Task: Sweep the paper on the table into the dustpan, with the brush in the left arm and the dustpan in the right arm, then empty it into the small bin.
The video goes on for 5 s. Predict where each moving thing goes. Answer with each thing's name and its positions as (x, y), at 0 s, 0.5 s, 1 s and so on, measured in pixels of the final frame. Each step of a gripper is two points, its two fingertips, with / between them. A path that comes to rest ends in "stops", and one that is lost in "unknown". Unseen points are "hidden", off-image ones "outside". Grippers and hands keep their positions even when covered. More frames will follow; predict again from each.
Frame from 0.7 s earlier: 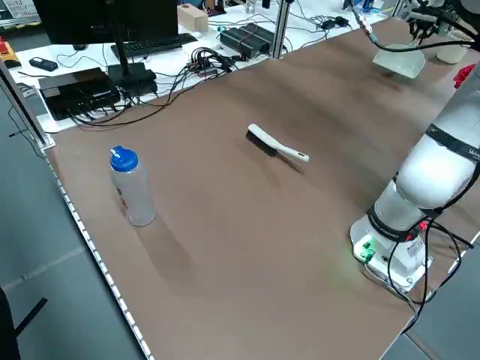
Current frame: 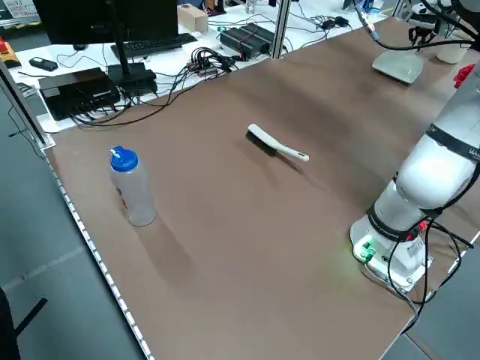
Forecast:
robot's right gripper: (415, 48)/(421, 49) (413, 51)/(419, 53) (412, 51)/(419, 54) (411, 46)/(427, 49) (415, 25)/(432, 27) (421, 7)/(435, 9) outside outside outside outside outside

